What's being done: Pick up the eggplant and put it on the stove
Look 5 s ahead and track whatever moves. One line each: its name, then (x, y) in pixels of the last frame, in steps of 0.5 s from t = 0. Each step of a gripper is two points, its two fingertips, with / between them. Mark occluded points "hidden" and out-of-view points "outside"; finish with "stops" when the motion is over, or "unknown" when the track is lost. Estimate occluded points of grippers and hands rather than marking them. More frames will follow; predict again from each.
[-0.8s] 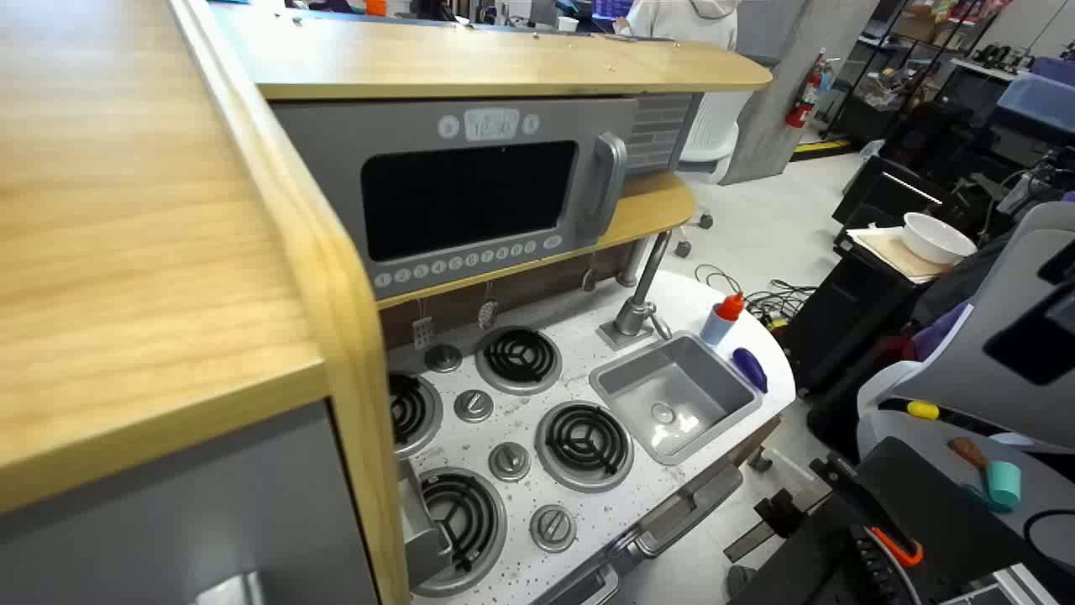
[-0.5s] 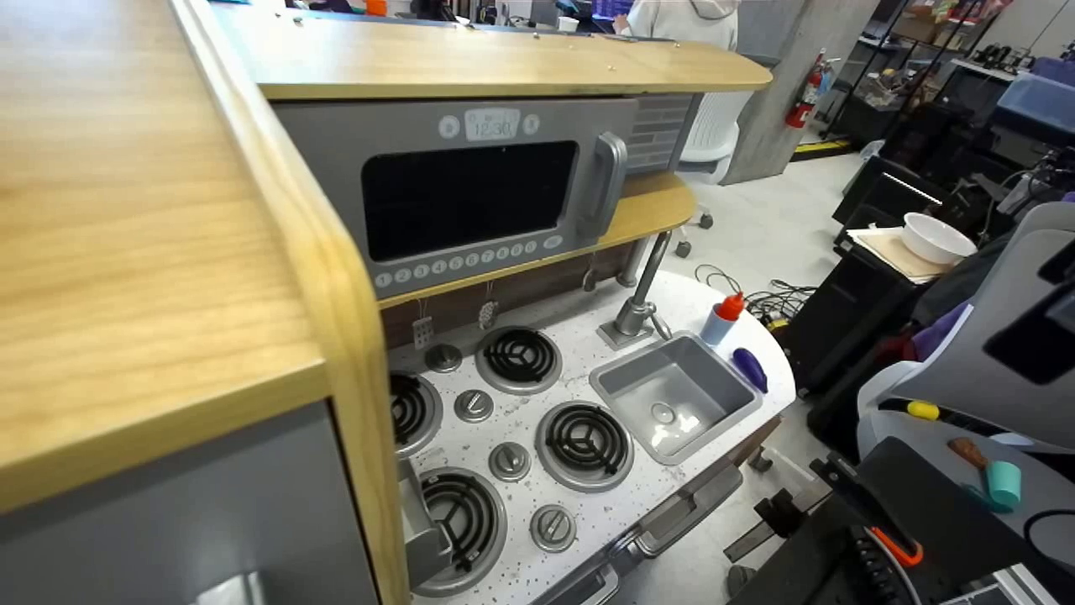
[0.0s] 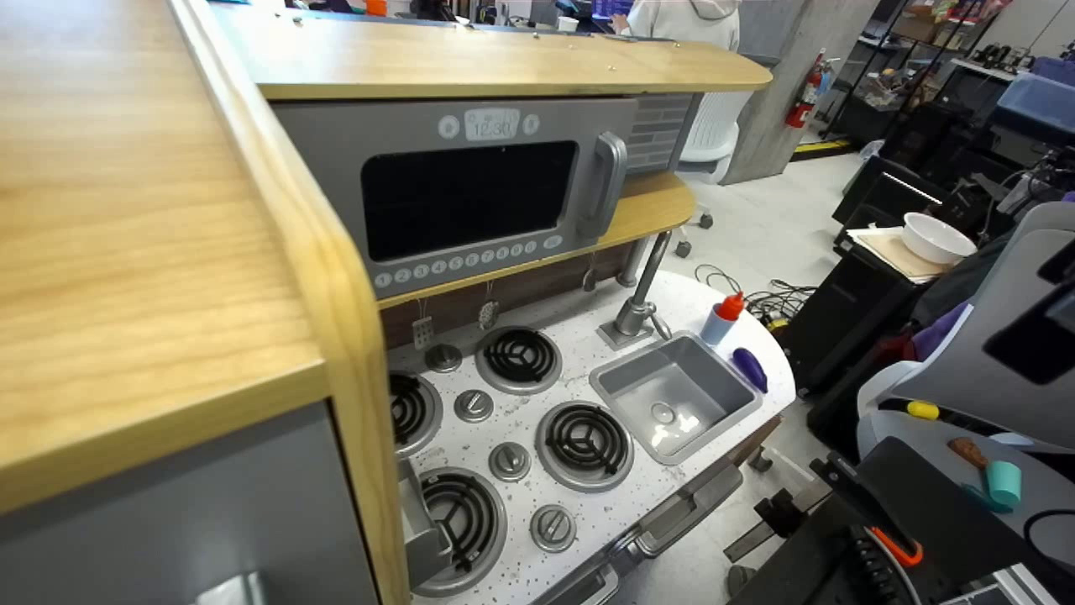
gripper: (1062, 281)/(1015, 354) (1062, 281)/(1015, 354) (1062, 284)/(1016, 356) (1001, 271)/(939, 310) (932, 267)/(865, 275) (893, 294)/(830, 299) (863, 327)/(803, 327) (841, 359)/(784, 356) (814, 370)/(761, 369) (781, 364)/(733, 367) (756, 364)/(724, 369)

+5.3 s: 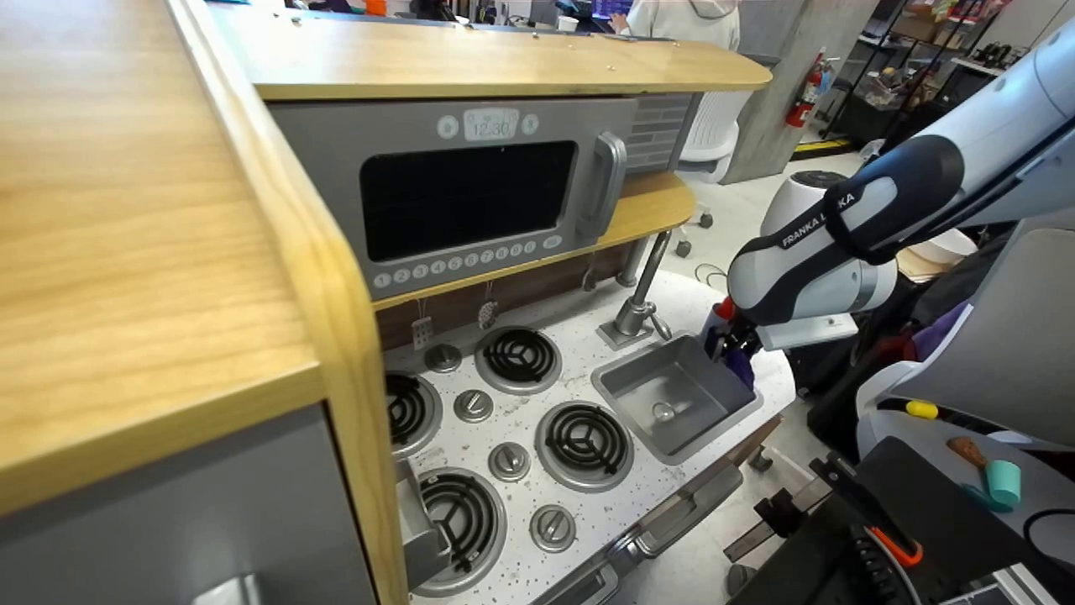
purple toy eggplant: (739, 365) (735, 368) (727, 376) (682, 407) (633, 415) (611, 421) stops
gripper: (742, 362)/(726, 366) (739, 334)/(723, 339) (721, 371)/(706, 380) (669, 392)/(654, 405) (618, 400)/(603, 414) (599, 403)/(586, 419) (582, 407)/(570, 424) (583, 407)/(571, 424) (607, 411)/(594, 428) (623, 395)/(592, 433) (701, 378)/(663, 415)

